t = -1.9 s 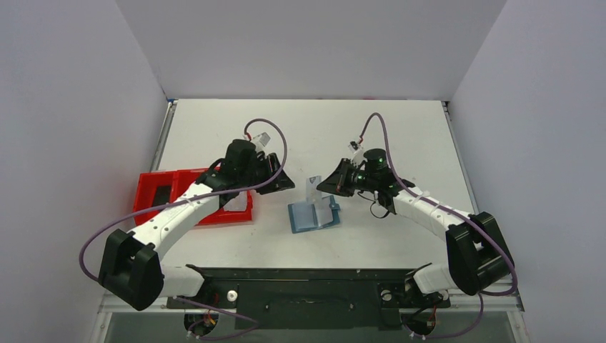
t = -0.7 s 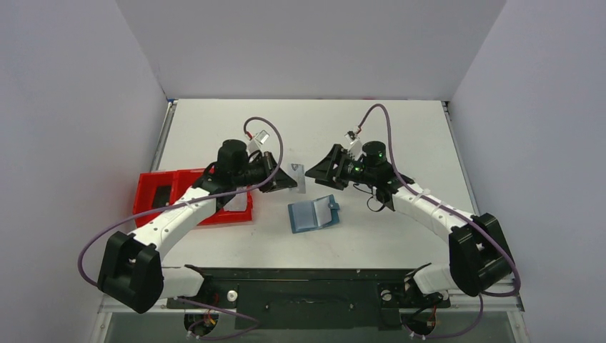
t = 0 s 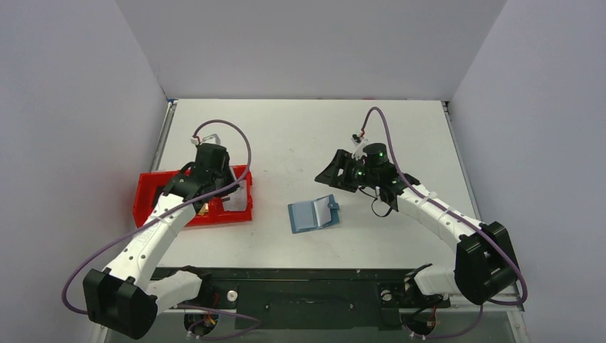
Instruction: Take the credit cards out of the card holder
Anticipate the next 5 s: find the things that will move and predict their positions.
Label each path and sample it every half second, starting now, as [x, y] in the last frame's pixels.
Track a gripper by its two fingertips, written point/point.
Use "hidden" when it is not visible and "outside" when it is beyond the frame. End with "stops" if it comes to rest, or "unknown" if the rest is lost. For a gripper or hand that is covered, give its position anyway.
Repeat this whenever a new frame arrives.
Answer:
robot's left gripper: [235, 185]/[235, 185] [232, 190]/[232, 190] [243, 196]/[243, 196] [235, 197]/[240, 195] [227, 186]/[234, 184] [254, 186]/[261, 185] [274, 198]/[280, 196] [278, 208]/[284, 206] [279, 208]/[285, 206] [286, 212]/[292, 210] [291, 216]/[297, 215]
robot's right gripper: [316, 179]/[327, 183] [317, 180]/[328, 183] [318, 180]/[329, 183] [316, 184]/[327, 186] [312, 189]/[324, 190] [303, 209]/[316, 208] [304, 216]/[318, 215] [301, 217]/[313, 215] [304, 215]/[307, 215] stops

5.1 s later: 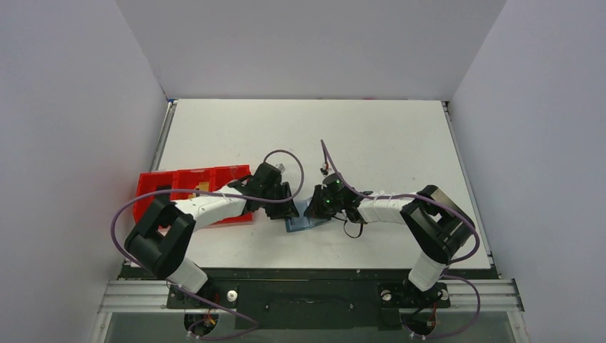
robot's left gripper: [292, 216]/[298, 215] [296, 218]/[298, 217] [297, 217]/[297, 217] [307, 209]/[307, 209] [318, 206]/[320, 206] [320, 208]/[329, 206] [317, 199]/[326, 197] [283, 196]/[289, 194] [270, 206]/[276, 204] [271, 209]/[276, 207] [278, 212]/[283, 210]
robot's right gripper: [304, 214]/[304, 214] [304, 214]/[304, 214] [306, 212]/[311, 213] [312, 199]/[319, 200] [331, 193]/[337, 194] [335, 197]/[341, 199] [334, 198]/[341, 199] [306, 203]/[314, 203] [299, 215]/[308, 214] [296, 215]/[301, 214] [298, 214]/[298, 214]

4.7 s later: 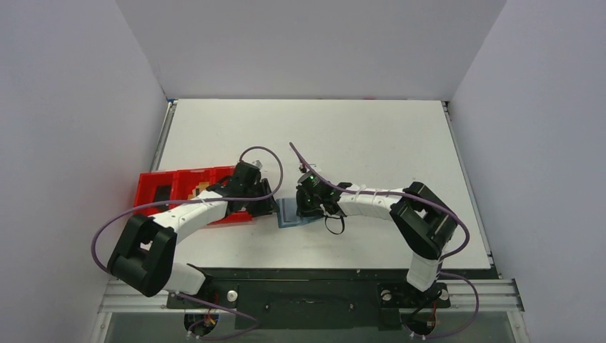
robot's left gripper: [273, 212]/[278, 210] [284, 210]/[289, 208] [290, 212]/[292, 211] [293, 209]/[293, 209] [310, 201]/[312, 201] [313, 207]/[316, 207] [310, 198]/[313, 198] [293, 201]/[295, 201] [283, 207]/[283, 207] [285, 209]/[285, 209] [290, 209]/[290, 209]
robot's right gripper: [298, 214]/[298, 214] [298, 214]/[298, 214] [298, 214]/[298, 214] [305, 210]/[312, 210] [320, 194]/[327, 195] [326, 198]/[333, 199] [325, 198]/[333, 199] [310, 197]/[318, 197] [296, 209]/[302, 209] stops

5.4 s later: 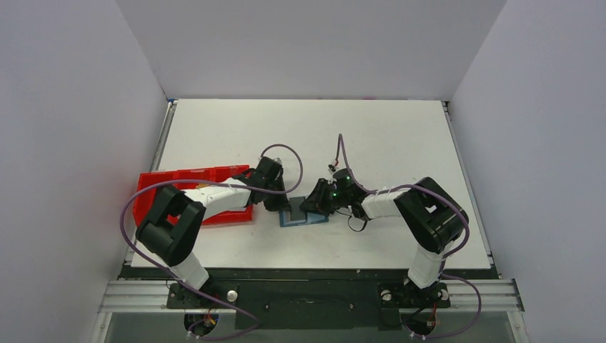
black credit card: [297, 208] [298, 208] [299, 208] [300, 208] [302, 207] [307, 207] [311, 206] [310, 208] [300, 217] stops
robot's right gripper: [301, 206]/[304, 208] [304, 204]/[305, 205] [306, 207]/[307, 208] [306, 206]/[306, 206] [310, 206]/[310, 206] [314, 205]/[314, 205] [318, 204]/[318, 204] [321, 205]/[321, 205] [308, 214]/[308, 214] stops

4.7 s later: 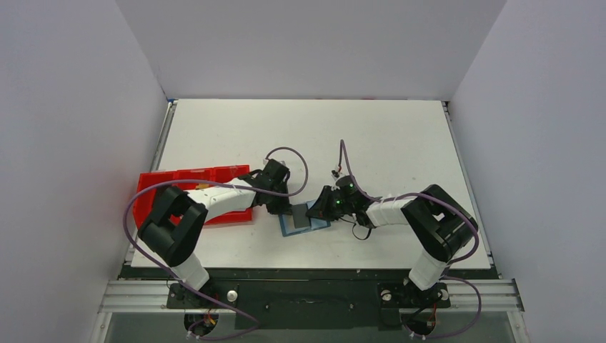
black credit card: [301, 216] [302, 216] [303, 215] [306, 215] [309, 214] [306, 215] [308, 215] [318, 212] [318, 207] [316, 200] [308, 186]
robot's left gripper: [291, 212]/[291, 212] [291, 212]/[291, 212] [291, 212]/[291, 212] [291, 212]/[291, 212] [292, 212]/[292, 212] [293, 211]/[293, 211] [293, 211]/[293, 211] [293, 211]/[293, 211] [292, 209]/[292, 209] [294, 191]/[301, 190] [294, 186]/[300, 182]
robot's right gripper: [307, 213]/[308, 214] [308, 212]/[309, 212] [309, 212]/[309, 212] [315, 210]/[315, 210] [314, 209]/[316, 210] [309, 212]/[311, 213] [314, 211]/[314, 211] [324, 208]/[324, 208] [325, 204]/[325, 204] [322, 196]/[322, 196] [314, 180]/[314, 180]

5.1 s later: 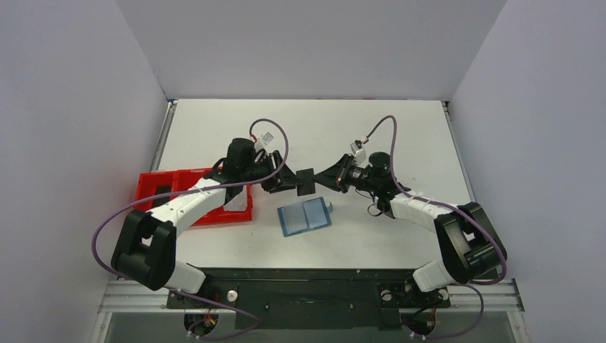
black credit card: [306, 182] [300, 180] [289, 179] hidden hidden hidden hidden hidden hidden [161, 197] [161, 197]
robot's left gripper: [296, 185]/[301, 181] [303, 179]/[303, 179] [292, 181]/[292, 181] [227, 175]/[227, 175] [168, 192]/[168, 192] [155, 191]/[155, 191] [155, 191]/[156, 191] [156, 192]/[165, 186] [194, 176]/[204, 170] [249, 192]/[259, 188] [257, 200]/[266, 197]
robot's right gripper: [313, 178]/[313, 178] [312, 177]/[312, 177] [319, 170]/[325, 175] [328, 179]/[337, 184] [327, 183]/[336, 188] [323, 193]/[332, 196] [320, 196]/[330, 199] [320, 198]/[330, 200] [309, 199]/[320, 200] [295, 209]/[307, 208] [293, 218]/[304, 216]

